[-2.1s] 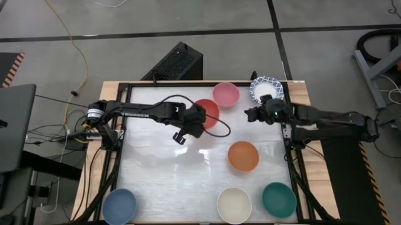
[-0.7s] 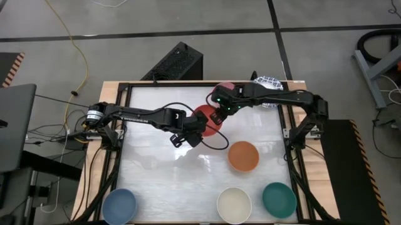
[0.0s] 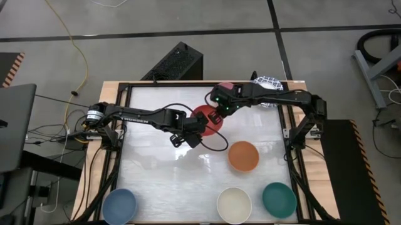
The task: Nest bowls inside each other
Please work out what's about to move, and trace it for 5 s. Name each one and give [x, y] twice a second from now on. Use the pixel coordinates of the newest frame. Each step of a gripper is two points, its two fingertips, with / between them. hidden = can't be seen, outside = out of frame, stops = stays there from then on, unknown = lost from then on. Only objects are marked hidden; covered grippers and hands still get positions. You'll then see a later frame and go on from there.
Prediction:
red bowl: [208, 121] [209, 122] [208, 122] [210, 117] [213, 105] [220, 94] [231, 84] [245, 76] [255, 69] [255, 65] [257, 71]
robot's left gripper: [195, 132]/[195, 132] [197, 129]/[194, 132] [196, 127]/[193, 131] [193, 120]/[191, 125] [192, 118]/[192, 123] [190, 109]/[191, 115] [174, 91]/[176, 97] [169, 88]/[171, 93] stops
robot's right gripper: [220, 114]/[220, 113] [220, 114]/[220, 114] [218, 113]/[219, 113] [220, 109]/[220, 109] [224, 98]/[224, 98] [230, 89]/[231, 89] [240, 81]/[241, 81] [258, 73]/[259, 73] [267, 73]/[267, 73] [266, 69]/[266, 69] [268, 77]/[268, 77]

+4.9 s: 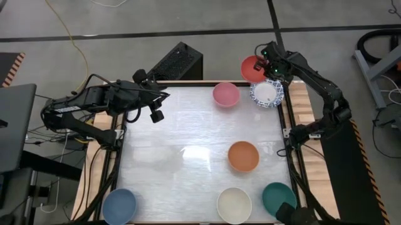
red bowl: [256, 69] [262, 76] [268, 84] [269, 88] stops
robot's left gripper: [168, 88]/[170, 94] [168, 89]/[171, 95] [169, 89]/[171, 95] [169, 89]/[171, 95] [169, 89]/[171, 95] [169, 89]/[171, 95] [169, 89]/[171, 95] [169, 89]/[171, 95] [169, 89]/[171, 95] [171, 89]/[173, 95] [188, 87]/[189, 92]
robot's right gripper: [267, 76]/[268, 76] [274, 88]/[274, 88] [274, 96]/[274, 97] [273, 99]/[273, 100] [271, 102]/[271, 102] [273, 101]/[273, 101] [272, 101]/[272, 102] [269, 99]/[270, 101] [271, 96]/[272, 100] [272, 91]/[276, 96] [271, 88]/[277, 92]

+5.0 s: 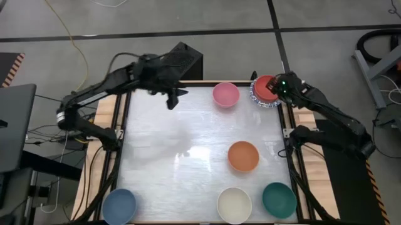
pink bowl: [226, 94] [226, 94] [226, 94] [226, 94] [226, 95] [225, 97] [224, 97] [226, 87] [237, 77] [257, 71] [271, 73]
robot's left gripper: [188, 87]/[189, 92] [200, 95]/[202, 98] [195, 98]/[197, 100] [190, 93]/[191, 97] [186, 94]/[187, 97] [186, 94]/[187, 98] [185, 97]/[186, 100] [186, 100]/[186, 103] [182, 94]/[183, 98] [161, 74]/[161, 75] [157, 75]/[157, 76]
robot's right gripper: [271, 88]/[277, 92] [257, 97]/[264, 100] [235, 100]/[241, 103] [232, 102]/[237, 105] [232, 101]/[235, 104] [233, 104]/[233, 104] [234, 103]/[235, 103] [237, 88]/[237, 88] [250, 80]/[250, 81] [274, 75]/[275, 75] [286, 80]/[287, 80]

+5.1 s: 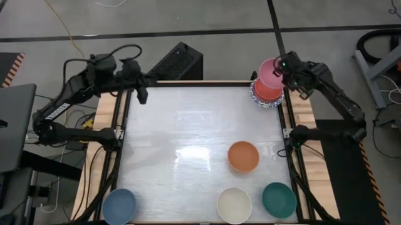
pink bowl: [273, 73] [273, 77] [269, 82] [269, 84] [269, 87] [268, 88] [267, 88] [265, 88] [267, 89] stops
robot's right gripper: [286, 83]/[287, 84] [277, 90]/[277, 91] [275, 93]/[275, 93] [277, 95]/[277, 96] [275, 97]/[275, 98] [275, 97]/[276, 98] [275, 95]/[277, 98] [273, 90]/[278, 96] [271, 84]/[277, 87] [261, 94]/[267, 95] [261, 96]/[268, 97]

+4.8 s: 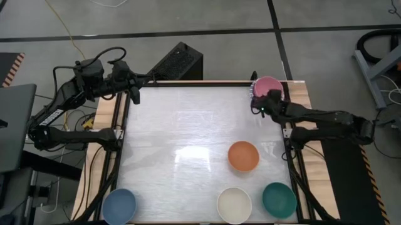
robot's left gripper: [152, 76]/[152, 77] [152, 76]/[152, 77] [152, 76]/[152, 77] [151, 77]/[152, 77] [151, 77]/[152, 77] [153, 83]/[153, 83] [139, 130]/[139, 134] [134, 143]/[133, 150] [132, 161]/[130, 170] [131, 175]/[128, 183] [131, 183]/[127, 191]
robot's right gripper: [262, 95]/[268, 96] [260, 97]/[266, 98] [262, 94]/[269, 94] [260, 98]/[266, 98] [257, 92]/[263, 91] [247, 114]/[251, 112] [245, 124]/[248, 122] stops

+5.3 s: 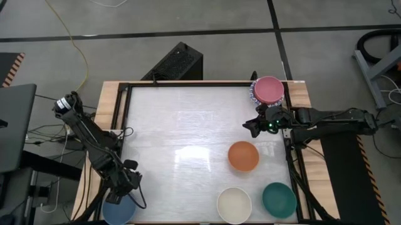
blue bowl: [119, 207] [122, 204] [126, 201] [138, 194] [151, 182] [166, 154] [177, 132] [187, 125] [191, 122] [194, 119] [196, 117]
robot's left gripper: [130, 186]/[127, 194] [127, 187]/[124, 193] [129, 188]/[129, 188] [138, 182]/[138, 182] [144, 176]/[144, 176] [156, 152]/[156, 152] [167, 129]/[167, 129] [177, 120]/[177, 120] [187, 119]/[187, 119] [186, 113]/[186, 113] [186, 112]/[186, 112]
robot's right gripper: [243, 125]/[246, 122] [243, 125]/[246, 122] [243, 125]/[246, 122] [243, 124]/[246, 122] [243, 124]/[246, 122] [243, 121]/[246, 120] [241, 116]/[244, 116] [238, 113]/[243, 111] [224, 112]/[230, 109] [219, 114]/[224, 110] [212, 116]/[217, 113]

